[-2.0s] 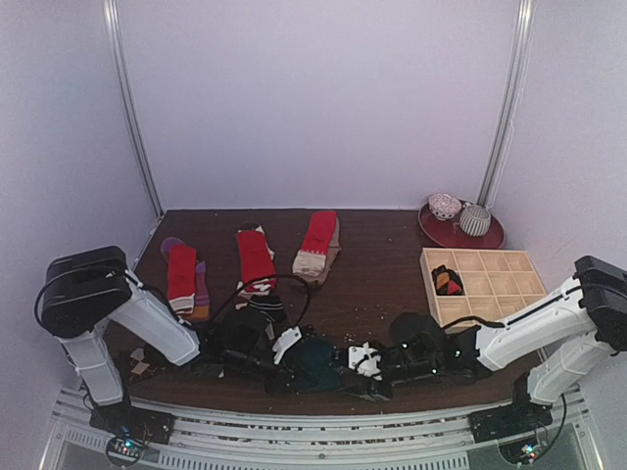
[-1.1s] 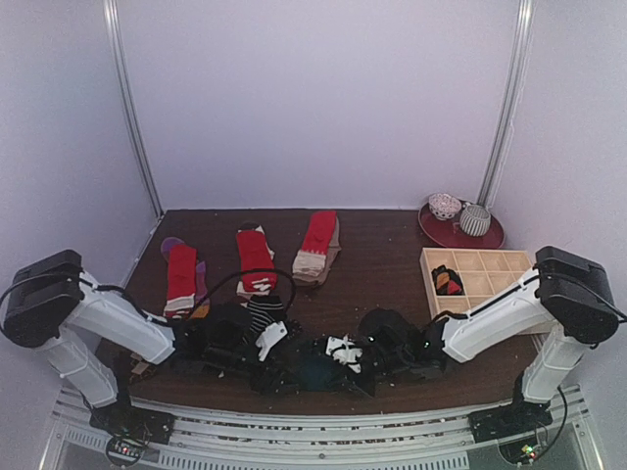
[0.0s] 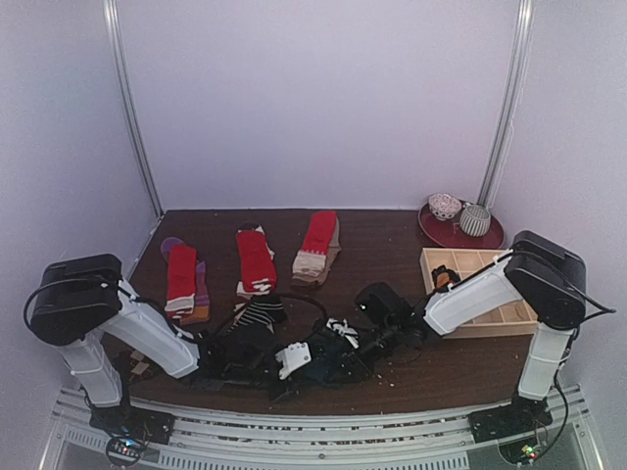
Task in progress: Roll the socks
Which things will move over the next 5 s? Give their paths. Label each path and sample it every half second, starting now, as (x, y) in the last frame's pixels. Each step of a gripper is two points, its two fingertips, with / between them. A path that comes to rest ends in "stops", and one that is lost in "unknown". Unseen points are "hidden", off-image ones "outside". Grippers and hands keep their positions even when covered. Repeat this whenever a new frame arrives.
robot's left gripper: (314, 373)/(316, 380) (318, 376)/(320, 380) (323, 381)/(324, 383) (321, 375)/(326, 387) (304, 350)/(316, 387) (326, 368)/(326, 370) (332, 366)/(333, 368) (333, 368)/(334, 369) (332, 368)/(333, 369) (306, 352)/(318, 383) (305, 335)/(314, 373)
robot's right gripper: (327, 383)/(329, 377) (348, 376)/(353, 358) (341, 391)/(343, 364) (338, 385)/(340, 375) (337, 382)/(340, 376) (336, 381)/(339, 376) (353, 370)/(359, 353) (341, 390)/(345, 365) (337, 380)/(341, 364) (331, 375)/(336, 366) (327, 371)/(331, 364)

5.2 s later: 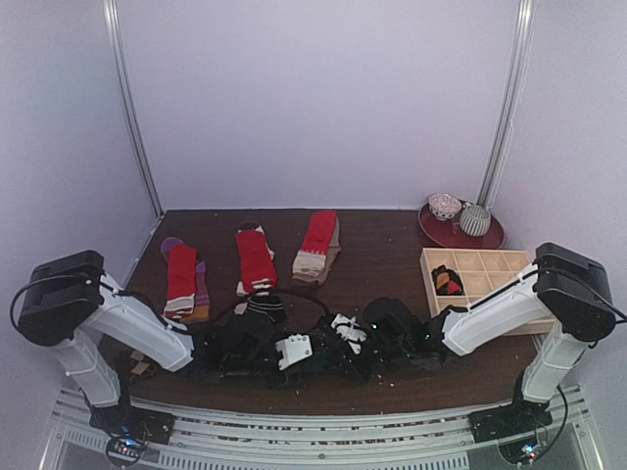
dark teal socks: (328, 358) (331, 357) (339, 354) (347, 351) (347, 352) (348, 352) (347, 352) (349, 353) (353, 349) (380, 308) (459, 274)
robot's left gripper: (311, 347)/(316, 372) (316, 355)/(319, 371) (322, 360)/(323, 362) (336, 357)/(337, 359) (334, 358)/(335, 360) (334, 358)/(334, 360) (334, 358)/(335, 360) (334, 358)/(335, 360) (335, 353)/(337, 359) (296, 313)/(316, 342) (303, 283)/(325, 309)
robot's right gripper: (326, 371)/(330, 363) (327, 370)/(331, 364) (329, 369)/(336, 357) (349, 367)/(357, 344) (350, 353)/(361, 333) (349, 355)/(361, 338) (345, 355)/(359, 341) (348, 358)/(356, 350) (349, 355)/(351, 353) (383, 305)/(387, 304) (462, 275)/(468, 276)

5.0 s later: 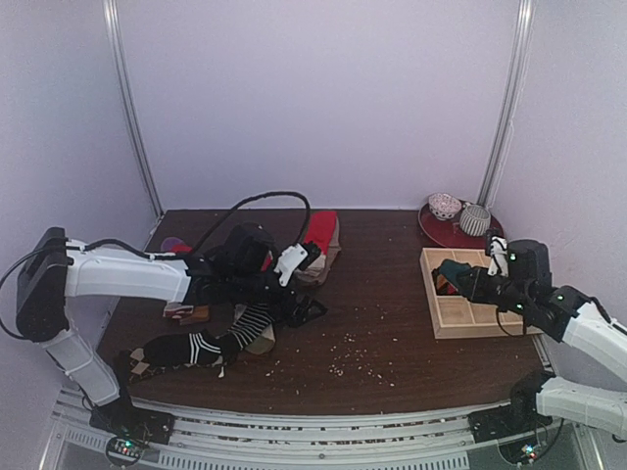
dark teal socks: (456, 274) (480, 268) (482, 260) (476, 275) (476, 283) stops
robot's left gripper: (302, 284)/(325, 311) (305, 265)/(327, 290) (304, 262)/(326, 287) (306, 263)/(327, 289) (306, 262)/(326, 289) (306, 268)/(325, 293) (303, 270)/(323, 295) stops
robot's right gripper: (459, 276)/(466, 277) (481, 277)/(487, 278) (484, 262)/(489, 261) (479, 279)/(485, 277) (478, 286)/(484, 285) (478, 286)/(490, 284) (487, 253)/(502, 252) (483, 275)/(485, 275) (490, 278)/(492, 278) (488, 290)/(490, 290) (489, 287)/(492, 287)

